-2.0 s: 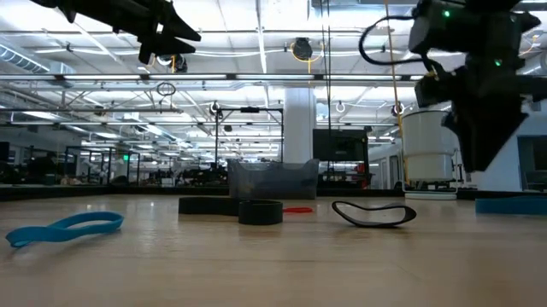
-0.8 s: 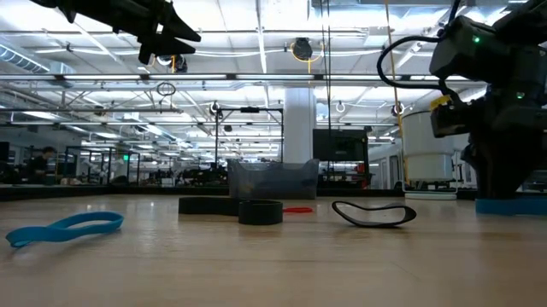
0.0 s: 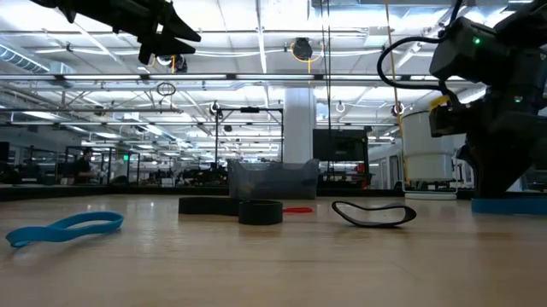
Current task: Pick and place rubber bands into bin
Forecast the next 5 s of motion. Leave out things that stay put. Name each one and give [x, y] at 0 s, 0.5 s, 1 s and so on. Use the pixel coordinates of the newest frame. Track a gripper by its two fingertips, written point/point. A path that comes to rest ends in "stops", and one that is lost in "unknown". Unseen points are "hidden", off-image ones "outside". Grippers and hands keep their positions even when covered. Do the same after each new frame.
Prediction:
wide blue rubber band: [512, 206] [373, 111] [371, 17] [303, 68] [292, 122] [305, 153] [306, 162] [307, 163] [305, 165] [305, 171] [305, 171]
robot's right gripper: [484, 202]/[484, 202] [364, 79]/[364, 79] outside [300, 24]/[300, 24] [288, 106]/[288, 106] [286, 139]/[286, 139] [287, 158]/[287, 158] [287, 166]/[287, 166] [282, 161]/[283, 161] [279, 158]/[285, 155] [303, 123]/[304, 121]

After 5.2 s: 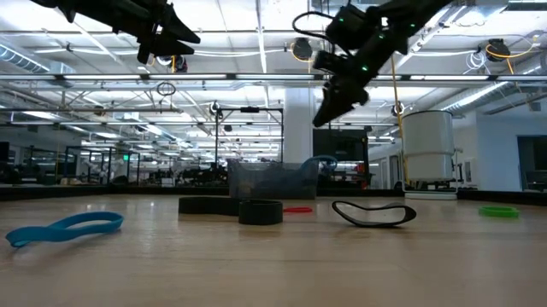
wide blue rubber band: [305, 171] [304, 171] [301, 171] [296, 152] [290, 120] [266, 148] [270, 160] [274, 173] [277, 181] stops
robot's right gripper: [320, 123]/[318, 120] [331, 147]/[330, 141] [332, 157]/[331, 151] [325, 145]/[325, 145] [291, 92]/[291, 92] [277, 124]/[277, 124] [289, 162]/[289, 162] [291, 162]/[291, 161] [298, 160]/[298, 158] [298, 160]/[299, 153] [291, 105]/[294, 100]

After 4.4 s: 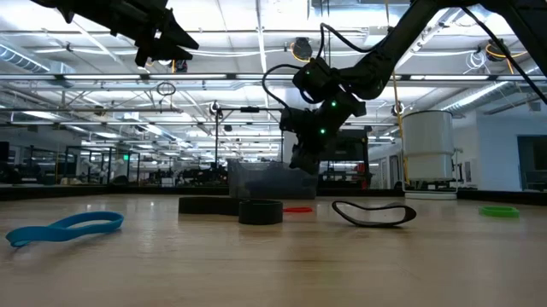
red rubber band: [297, 210] [297, 210] [297, 210] [297, 210] [297, 210] [297, 210] [297, 210] [298, 160] [298, 76] [303, 12] [284, 28]
robot's right gripper: [297, 162]/[299, 156] [294, 119]/[298, 112] [295, 39]/[295, 44] [299, 97]/[296, 99] [311, 183]/[302, 181] [308, 207]/[299, 204] [305, 210]/[304, 210] [304, 189]/[304, 189] [297, 52]/[297, 52] outside [290, 3]/[290, 3]

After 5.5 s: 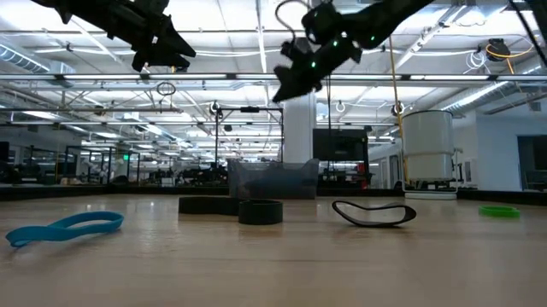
red rubber band: [272, 124] [273, 148] [275, 173] [275, 182] stops
green rubber band: [498, 211] [498, 211] [498, 211] [498, 211] [498, 211] [498, 211] [498, 211] [498, 211] [498, 211] [475, 200] [421, 139]
robot's right gripper: [279, 99]/[279, 99] [280, 143]/[280, 143] [284, 153]/[285, 153] [287, 110]/[291, 110] [360, 34]/[353, 41] [452, 120]/[436, 121] [480, 165]/[459, 164] [491, 193]/[469, 189] [508, 211]/[487, 208] [498, 209]/[497, 209] [410, 131]/[410, 131]

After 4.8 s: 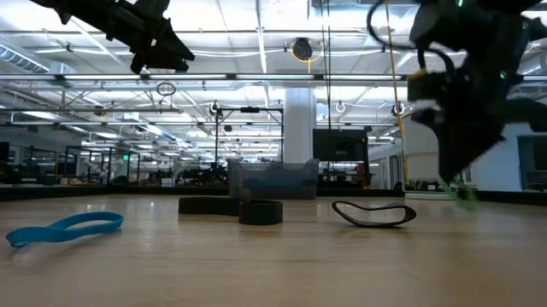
green rubber band: [459, 193] [363, 58] hidden [306, 14] [294, 74] [282, 134] [286, 165] [294, 178] [293, 183] stops
robot's left gripper: [189, 68]/[195, 58] [189, 68]/[195, 58] [189, 68]/[195, 58] [189, 68]/[195, 58] [189, 68]/[195, 58] [187, 70]/[193, 61] [187, 70]/[193, 61] [187, 70]/[193, 61] [187, 71]/[193, 61] [188, 69]/[194, 60] [213, 13]/outside
robot's right gripper: [449, 174]/[449, 174] [367, 49]/[367, 49] outside [314, 10]/[314, 10] [290, 91]/[290, 91] [287, 139]/[287, 139] [295, 154]/[295, 154] [303, 165]/[303, 165] [289, 151]/[294, 149] [303, 44]/[308, 48] [359, 28]/[360, 35]

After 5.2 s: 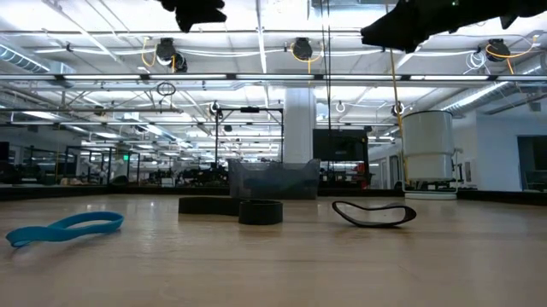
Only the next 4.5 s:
wide black rubber band: [232, 209] [232, 209] [232, 209] [232, 209] [233, 209] [228, 195] [199, 125] [226, 24] [255, 50] [277, 115]
robot's left gripper: [225, 19]/[223, 6] [231, 70]/[220, 60] [228, 146]/[212, 143] [215, 199]/[199, 201] [210, 205]/[198, 207] [200, 204]/[200, 204] [211, 88]/[211, 88] outside [249, 25]/[249, 24] [272, 93]/[272, 93]
robot's right gripper: [363, 32]/[363, 39] [363, 34]/[363, 41] [366, 44]/[366, 50] [367, 48]/[367, 54] [367, 49]/[367, 54] [367, 49]/[367, 54] [367, 49]/[367, 53] [366, 45]/[366, 50] [360, 43]/[360, 48] [354, 59]/[355, 62]

